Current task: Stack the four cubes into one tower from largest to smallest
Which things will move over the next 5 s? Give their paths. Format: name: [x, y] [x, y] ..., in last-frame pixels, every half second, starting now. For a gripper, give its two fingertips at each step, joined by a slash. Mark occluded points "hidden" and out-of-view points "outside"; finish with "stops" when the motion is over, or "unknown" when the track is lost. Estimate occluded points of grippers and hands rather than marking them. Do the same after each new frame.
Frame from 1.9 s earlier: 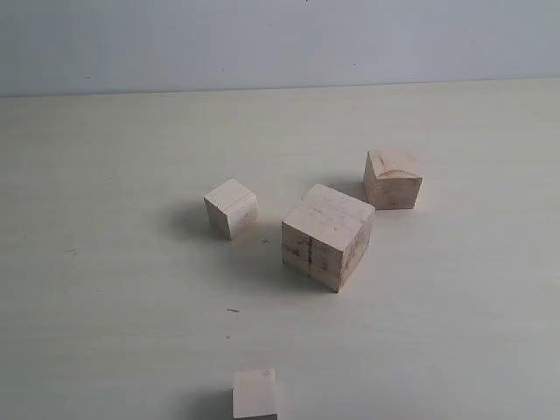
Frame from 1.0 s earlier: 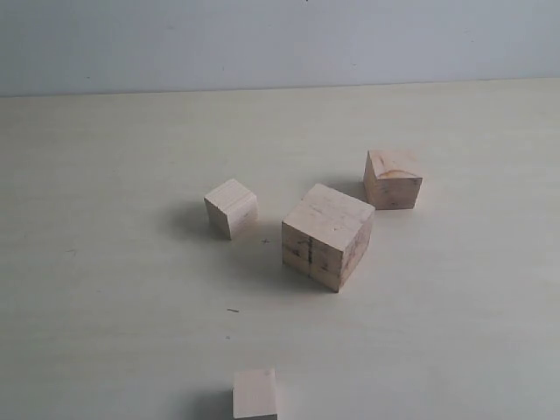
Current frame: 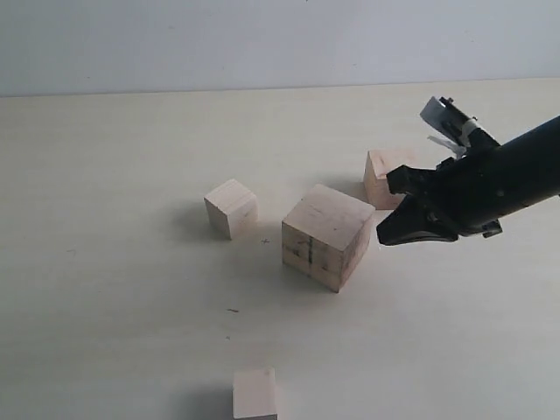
largest wooden cube: [327, 236] [306, 225] [306, 225] [305, 225] [305, 215] stops
robot's right gripper: [378, 240]/[378, 240] [340, 200]/[340, 200] [326, 146]/[326, 146] [294, 272]/[294, 272] [300, 245]/[300, 244] [315, 116]/[315, 116] [367, 159]/[376, 158] [338, 126]/[409, 93] [326, 174]/[384, 127] [365, 120]/[440, 133] [368, 142]/[445, 144]

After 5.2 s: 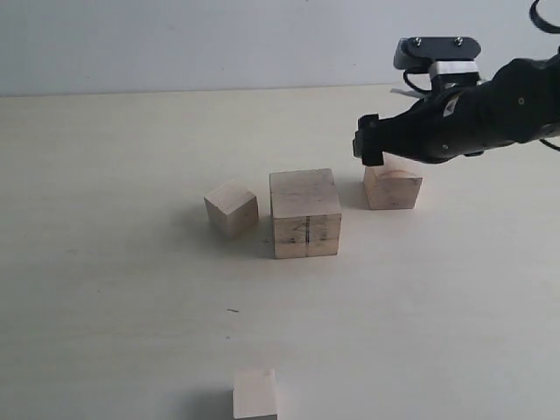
medium wooden cube with orange grain: [392, 179] [392, 179] [399, 161] [408, 139] [355, 117] [276, 144] [286, 120] [300, 161] [300, 170] stops
robot's right gripper: [358, 148]/[432, 143] [355, 166]/[423, 160] [361, 177]/[416, 172] [372, 160]/[420, 156] [335, 88]/[390, 99] [250, 117]/[306, 120] [258, 102]/[312, 84] [275, 148]/[328, 142] [275, 163]/[328, 159] [273, 148]/[327, 144] [276, 164]/[328, 156]

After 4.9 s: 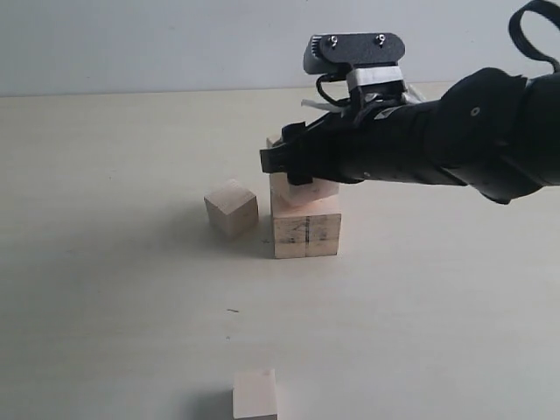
robot's left gripper: outside outside outside outside outside outside [178, 113]/[179, 113] [237, 162]/[238, 162] [267, 159]/[267, 159] [279, 141]/[279, 141] [262, 164]/[262, 163]
robot's right gripper: [275, 156]/[328, 148] [273, 170]/[329, 159] [280, 61]/[355, 54] [389, 144]/[389, 145] [416, 180]/[416, 180] [374, 170]/[374, 171] [361, 160]/[362, 160] [349, 175]/[349, 175] [347, 189]/[348, 189] [346, 187]/[346, 187] [340, 161]/[340, 161]

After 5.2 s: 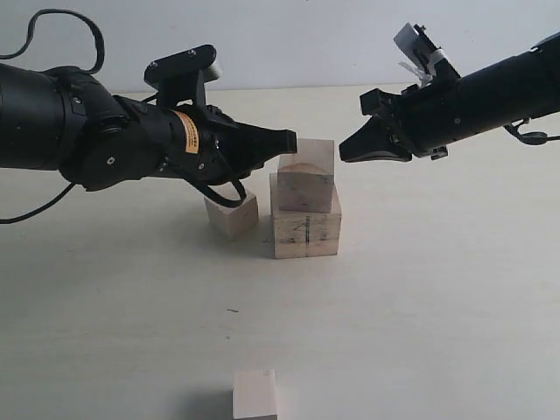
robot's left gripper: [261, 160]/[261, 160] [260, 160]/[261, 160] [266, 163]/[267, 163] [267, 163]/[268, 163] [208, 107]/[209, 107] [165, 162]/[165, 162] [157, 132]/[228, 165] [163, 163]/[220, 211] [109, 232]/[185, 252] [153, 169]/[223, 191] [197, 171]/[250, 222]
robot's right gripper: [341, 155]/[341, 155] [337, 152]/[337, 152] [332, 151]/[332, 151] [329, 155]/[330, 155] [398, 126]/[398, 126] [530, 133]/[531, 133] [429, 272]/[429, 272] [432, 289]/[433, 289] [427, 277]/[427, 277] [420, 272]/[420, 272] [417, 268]/[418, 268]

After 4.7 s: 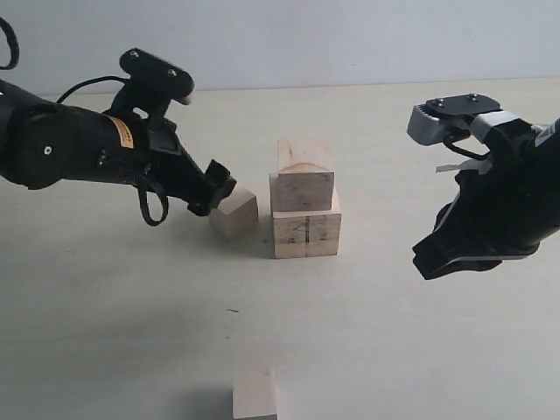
smaller pale wooden cube: [231, 208] [231, 208] [231, 208] [207, 206] [204, 82] [290, 38] [328, 116] [327, 57] [314, 92] [302, 128] [308, 125]
robot's left gripper: [171, 146]/[234, 188] [204, 170]/[255, 222] [218, 176]/[261, 232] [224, 194]/[250, 227] [129, 18]/[174, 56] outside/[361, 23] [301, 105]/[364, 108] [353, 84]/[379, 132] [309, 67]/[321, 106] [303, 103]/[310, 142] [309, 100]/[316, 140]
robot's right gripper: [419, 271]/[420, 271] [418, 275]/[418, 275] [421, 287]/[421, 287] [421, 289]/[422, 288] [413, 268]/[414, 268] [404, 282]/[404, 282] [418, 259]/[419, 259] stops

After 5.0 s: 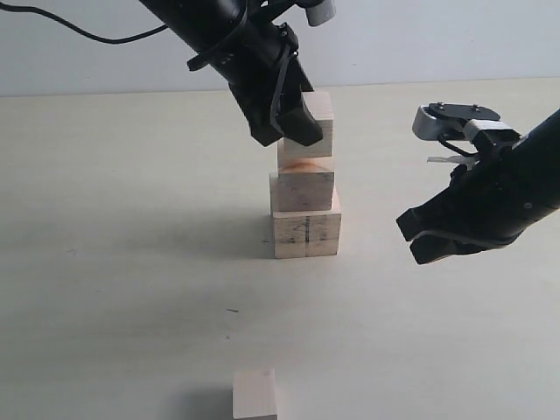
robot's left gripper: [309, 100]/[316, 140] [311, 103]/[317, 142] [311, 103]/[317, 142] [309, 103]/[315, 143] [309, 103]/[315, 143] [308, 98]/[315, 150] [308, 98]/[316, 150] [309, 104]/[314, 142] [309, 101]/[315, 143] [309, 97]/[316, 146] outside/[296, 22]

